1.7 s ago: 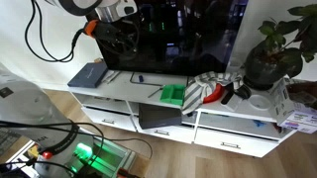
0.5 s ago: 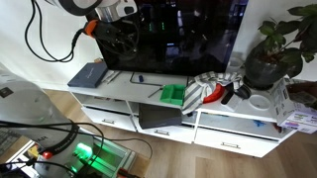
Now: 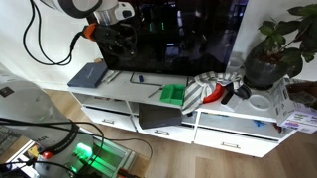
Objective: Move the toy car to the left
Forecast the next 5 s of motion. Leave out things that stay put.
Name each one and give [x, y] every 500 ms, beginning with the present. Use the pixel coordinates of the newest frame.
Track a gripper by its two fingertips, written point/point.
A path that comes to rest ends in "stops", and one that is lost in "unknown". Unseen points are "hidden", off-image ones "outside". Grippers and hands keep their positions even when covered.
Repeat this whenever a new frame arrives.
gripper: [133, 57]/[117, 54] [131, 65]/[116, 65] [132, 77]/[118, 78] [132, 78]/[119, 78] [135, 81]/[122, 82] [139, 83]/[127, 83] [142, 79]/[131, 81] [143, 80]/[132, 81] [145, 77]/[134, 78] stops

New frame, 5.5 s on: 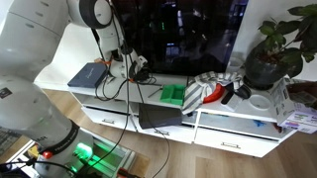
gripper: [146, 79]/[137, 79] [143, 79]/[139, 80] [143, 79]/[139, 79] [141, 79]/[137, 79] [137, 80]/[133, 80] [129, 81]/[125, 82] [122, 80]/[118, 81] [122, 79]/[118, 80] [123, 80]/[120, 82] [125, 79]/[118, 83] [127, 79]/[117, 83]

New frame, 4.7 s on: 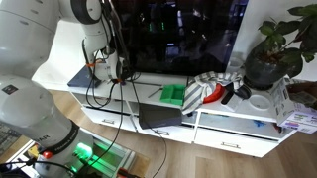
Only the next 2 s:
gripper: [126, 79]/[118, 83] [127, 79]/[117, 83] [127, 80]/[116, 82] [127, 82]/[116, 82] [132, 79]/[122, 77]

